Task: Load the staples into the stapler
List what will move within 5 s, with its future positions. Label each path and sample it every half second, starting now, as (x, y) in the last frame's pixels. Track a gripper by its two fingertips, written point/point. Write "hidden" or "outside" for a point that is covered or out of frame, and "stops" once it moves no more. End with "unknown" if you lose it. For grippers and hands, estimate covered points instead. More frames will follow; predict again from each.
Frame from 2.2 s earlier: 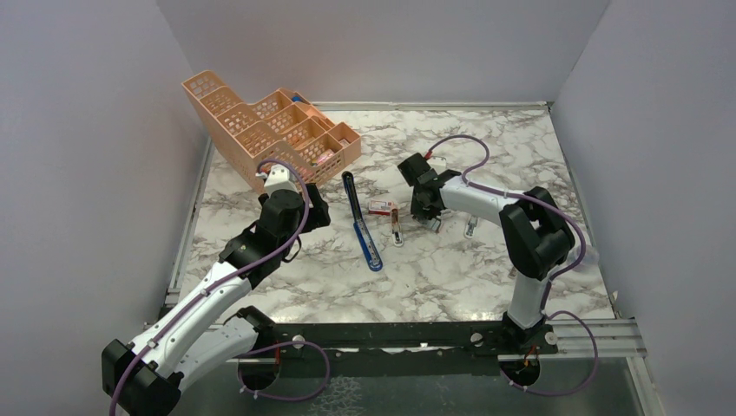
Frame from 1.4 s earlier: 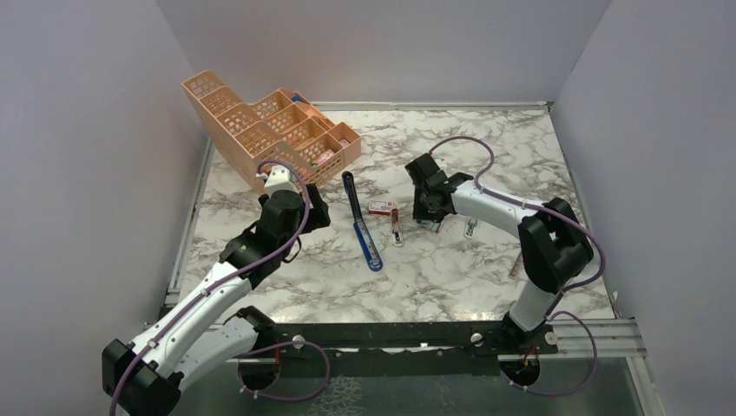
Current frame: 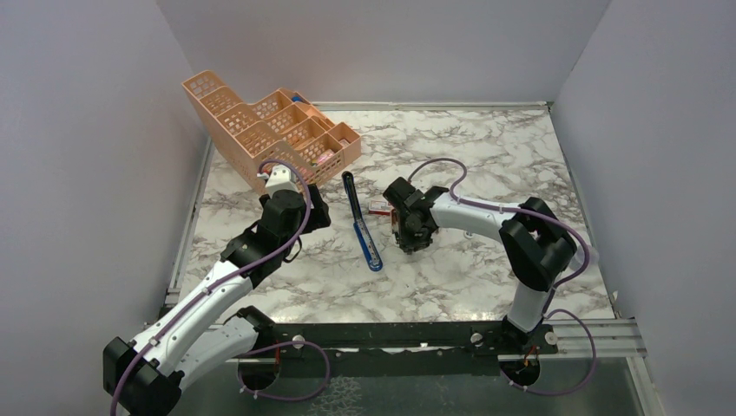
robot's right gripper: (405, 249)/(413, 249) (406, 247)/(410, 247) (406, 239)/(410, 239) (395, 222)/(399, 221) (394, 223)/(398, 223) stops

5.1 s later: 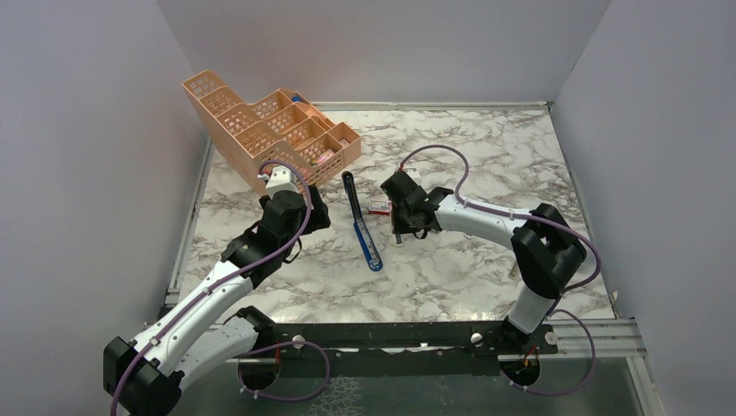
robot's right gripper: (397, 229)/(402, 228) (398, 232)/(402, 232) (401, 220)/(407, 220) (424, 217)/(433, 219) (424, 220)/(433, 222) (428, 218)/(432, 218) (427, 215)/(433, 216) (426, 216)/(434, 217) (428, 215)/(433, 215) stops

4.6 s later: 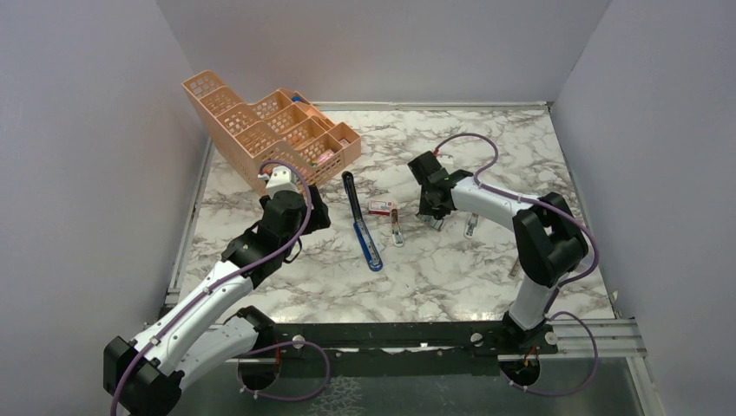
robot's right gripper: (428, 212)/(433, 212) (422, 216)/(429, 213) (425, 215)/(431, 212) (426, 218)/(433, 214) (425, 219)/(430, 216) (426, 216)/(430, 214) (423, 219)/(426, 218) (412, 247)/(416, 245) (407, 247)/(418, 242) stops

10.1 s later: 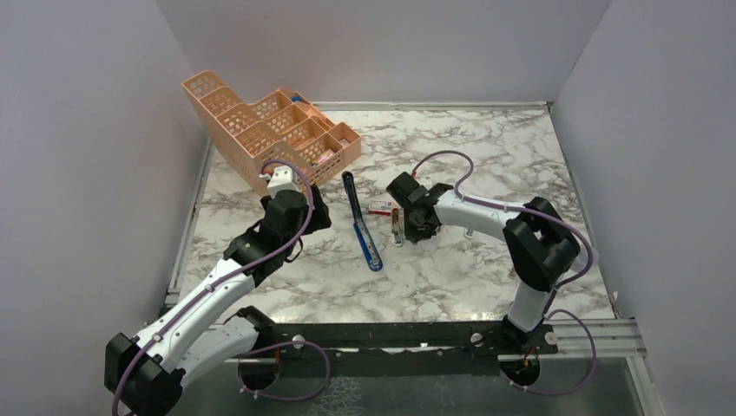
robot's left gripper: (298, 213)/(326, 207) (298, 213)/(326, 207) (298, 213)/(326, 207) (298, 213)/(326, 207) (298, 214)/(326, 208) (298, 214)/(326, 208) (298, 214)/(327, 208) (298, 214)/(327, 208) (298, 214)/(327, 208) (299, 214)/(328, 208) (334, 213)/(362, 216)
robot's right gripper: (414, 237)/(418, 237) (465, 219)/(468, 220) (471, 223)/(474, 224) (473, 218)/(477, 219) (474, 222)/(478, 223) (474, 218)/(477, 220) (473, 220)/(476, 222) (472, 221)/(476, 223) (468, 222)/(476, 225) (472, 206)/(484, 211) (475, 190)/(497, 199)

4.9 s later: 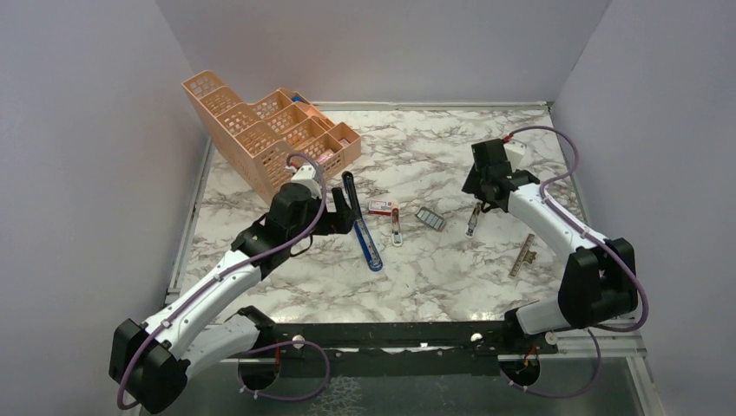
robot's left gripper: (327, 214)/(356, 215) (383, 205)/(405, 209) (419, 213)/(436, 213) (433, 214)/(446, 215) (447, 227)/(456, 228) (457, 237)/(461, 237) (462, 239)/(464, 239) stops
robot's right gripper: (474, 188)/(496, 198) (474, 200)/(487, 204) (475, 200)/(482, 202) (474, 199)/(481, 201) (475, 200)/(482, 202) (475, 202)/(482, 204) (474, 206)/(481, 208) (471, 209)/(478, 210) (472, 215)/(479, 217) (470, 225)/(476, 227) (468, 235)/(474, 237)

